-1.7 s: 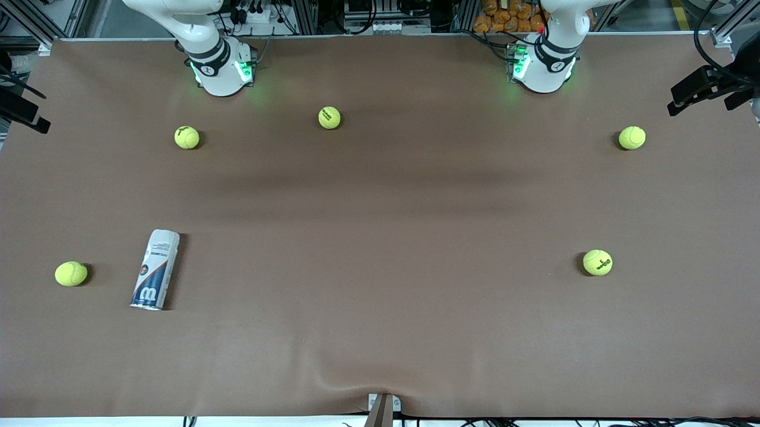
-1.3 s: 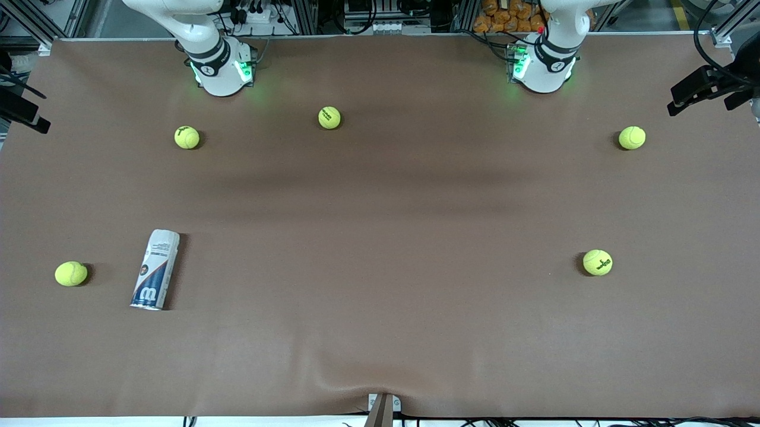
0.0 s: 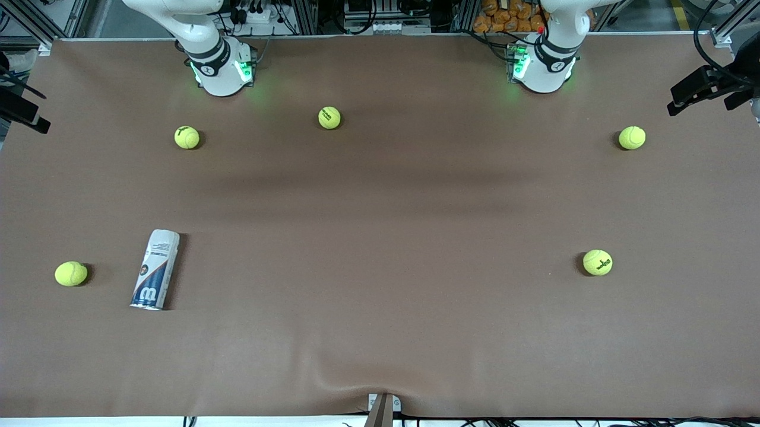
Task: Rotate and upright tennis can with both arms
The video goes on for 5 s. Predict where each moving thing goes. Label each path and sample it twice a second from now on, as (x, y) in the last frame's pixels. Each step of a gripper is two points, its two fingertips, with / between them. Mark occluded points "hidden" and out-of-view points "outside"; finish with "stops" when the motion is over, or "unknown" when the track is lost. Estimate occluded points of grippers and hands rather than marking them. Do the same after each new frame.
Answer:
robot's left gripper: (671, 112)/(724, 106) (669, 114)/(721, 108) (667, 117)/(719, 111) (664, 118)/(716, 113) (663, 120)/(714, 115) (657, 124)/(708, 119) (655, 125)/(706, 121) (663, 138)/(714, 134) (655, 141)/(706, 138) (647, 139)/(697, 137) (637, 133)/(686, 132)
robot's right gripper: outside/(46, 128) outside/(45, 128) outside/(49, 128) (17, 125)/(67, 129) (55, 157)/(101, 159) (109, 192)/(150, 194) (111, 248)/(146, 250) (130, 266)/(161, 268) (140, 263)/(170, 265) (143, 264)/(172, 266) (149, 267)/(170, 267)

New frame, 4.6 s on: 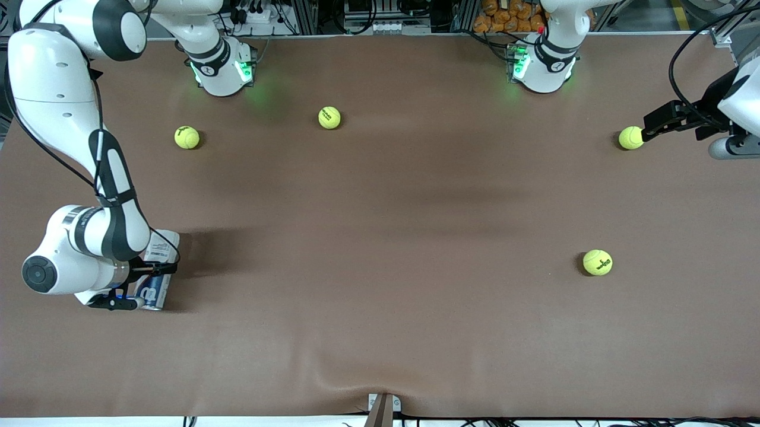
white and blue tennis ball can: (156, 269) (158, 272) (165, 273) (205, 268) (315, 239) (339, 234) (363, 228) (382, 227) (384, 239) (386, 255) (387, 265)
robot's left gripper: (645, 138)/(695, 136) (634, 131)/(683, 130) (622, 130)/(671, 130) (613, 134)/(661, 136) (589, 151)/(634, 155) (555, 167)/(596, 174) (519, 184)/(554, 193) (496, 197)/(527, 202) (471, 207)/(494, 206) (446, 223)/(461, 218) (442, 244)/(452, 243)
robot's right gripper: (143, 265)/(173, 267) (150, 267)/(169, 267) (156, 270)/(170, 265) (197, 269)/(210, 251) (298, 249)/(303, 228) (358, 232)/(357, 214) (380, 233)/(379, 217) (380, 240)/(378, 214) (381, 232)/(381, 204) (331, 235)/(346, 205) (231, 238)/(262, 209)

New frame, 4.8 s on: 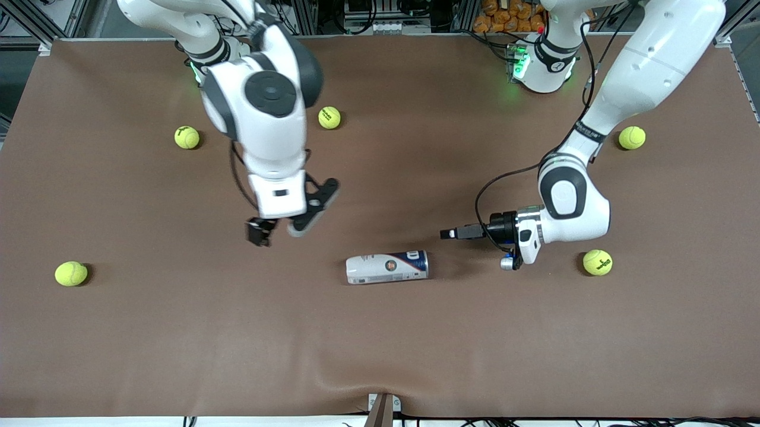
white and blue tennis ball can: (387, 267) (386, 263) (385, 258) (383, 254) (374, 258) (367, 251) (368, 228) (374, 210) (386, 200) (407, 192) (410, 194)
robot's left gripper: (441, 236)/(452, 233) (438, 252)/(447, 251) (425, 259)/(432, 258) (409, 257)/(413, 255) (405, 257)/(406, 257) (403, 256)/(403, 255) (397, 230)/(398, 230) (387, 208)/(389, 207) (383, 189)/(385, 189) (395, 184)/(396, 184) (391, 191)/(398, 190)
robot's right gripper: (266, 243)/(292, 213) (160, 237)/(201, 212) (82, 222)/(127, 206) (75, 202)/(120, 194) (43, 171)/(87, 172) (60, 153)/(109, 151) (37, 144)/(88, 144) (25, 125)/(75, 126) (17, 119)/(66, 122) stops

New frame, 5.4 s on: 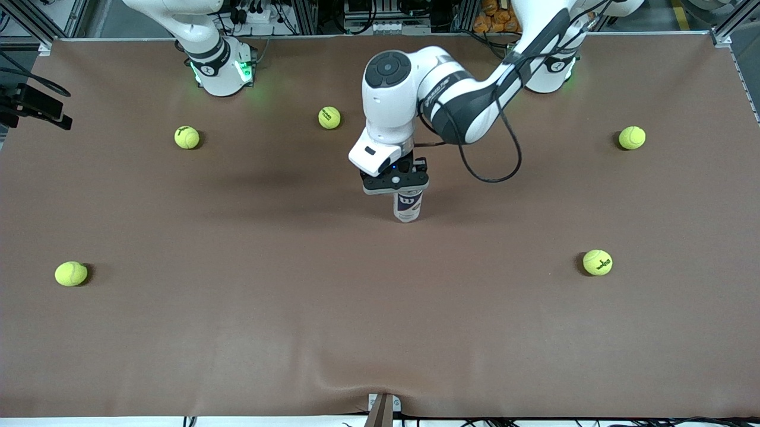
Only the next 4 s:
robot's left gripper: (381, 190)/(407, 188) (411, 178)/(453, 168) (496, 153)/(544, 142) (577, 140)/(628, 135) (596, 145)/(648, 143) (603, 148)/(655, 145) (646, 152)/(699, 150) (651, 138)/(705, 135) (655, 123)/(709, 120)

